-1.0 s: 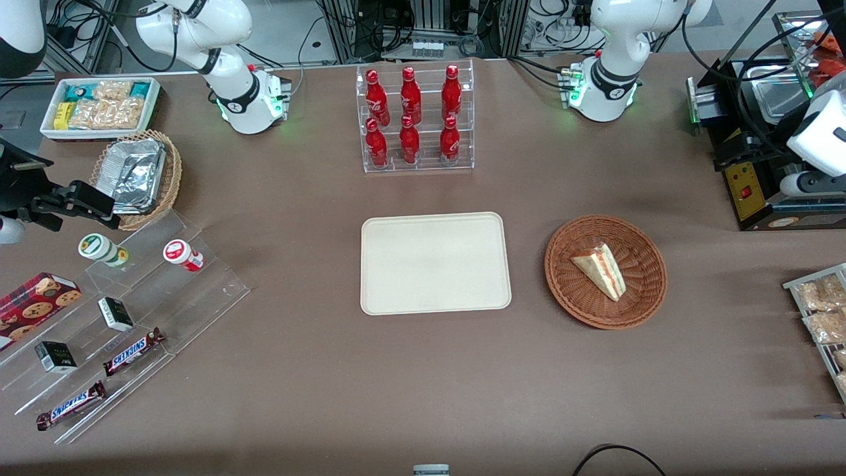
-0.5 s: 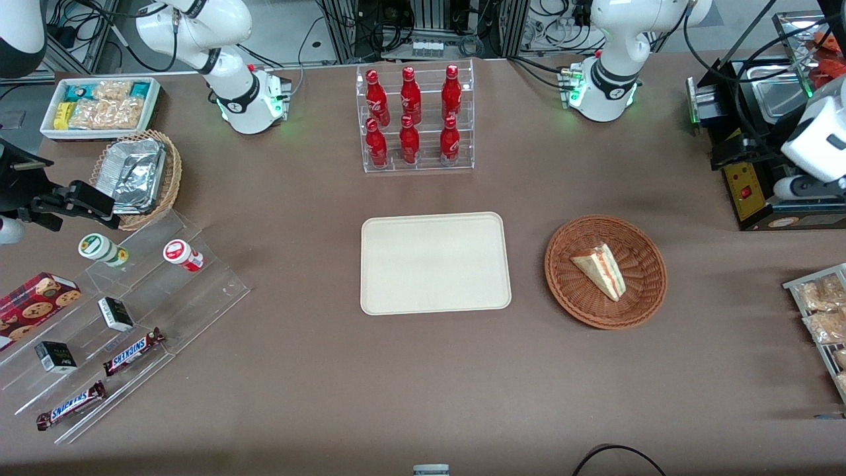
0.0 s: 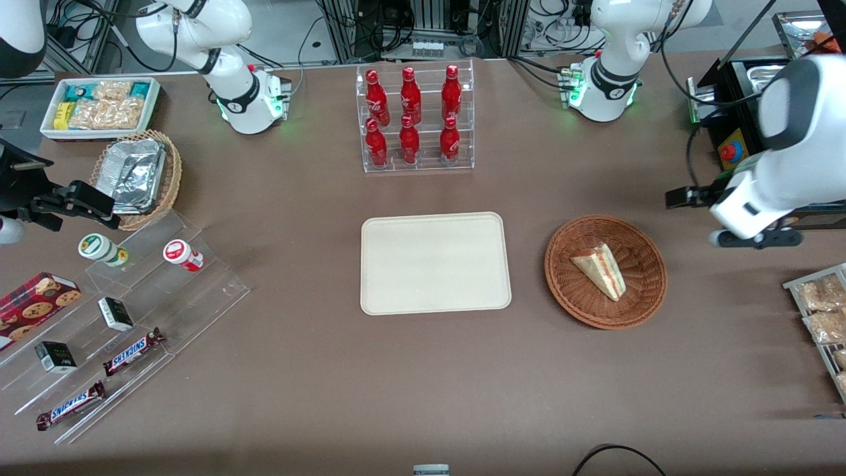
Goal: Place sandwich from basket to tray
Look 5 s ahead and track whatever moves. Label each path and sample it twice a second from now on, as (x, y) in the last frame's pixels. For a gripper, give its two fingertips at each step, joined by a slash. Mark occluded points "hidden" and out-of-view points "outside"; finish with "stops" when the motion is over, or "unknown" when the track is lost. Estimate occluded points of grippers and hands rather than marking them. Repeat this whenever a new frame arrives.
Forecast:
triangular sandwich: (600, 271) (600, 271) (600, 271) (600, 271) (600, 271) (603, 270) (610, 266) (617, 262) (587, 263) (523, 268) (471, 271)
gripper: (671, 204)/(717, 202) (629, 235)/(669, 231) (605, 244)/(639, 228) (596, 254)/(624, 232) (593, 266)/(616, 241) (588, 270)/(610, 245) (593, 263)/(603, 252) (611, 249)/(615, 245) (578, 238)/(584, 235) (516, 243)/(522, 241) (466, 246)/(471, 245)

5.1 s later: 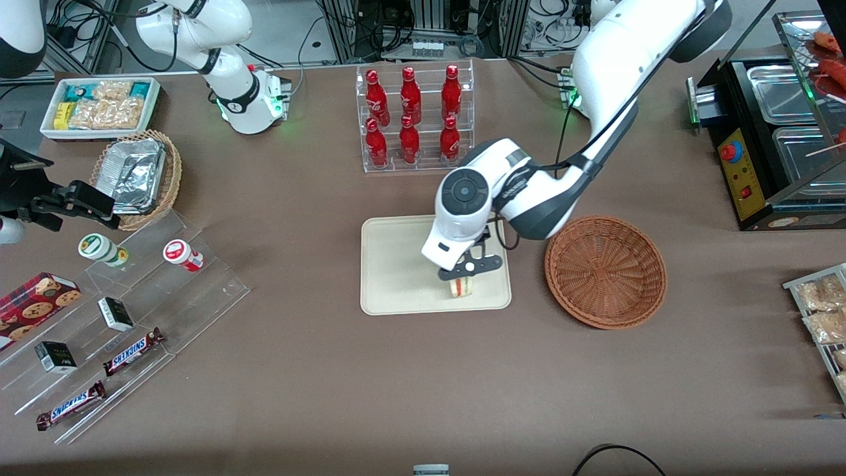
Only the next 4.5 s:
triangular sandwich: (459, 271) (440, 272) (438, 272) (433, 269) stops
gripper: (456, 249)/(461, 248) (435, 255)/(441, 254) (434, 256)/(439, 254) (429, 251)/(434, 250) (425, 249)/(435, 246) (412, 254)/(445, 246) (425, 243)/(464, 233) (492, 252)/(534, 240) (580, 237)/(627, 231) (648, 197)/(701, 195)

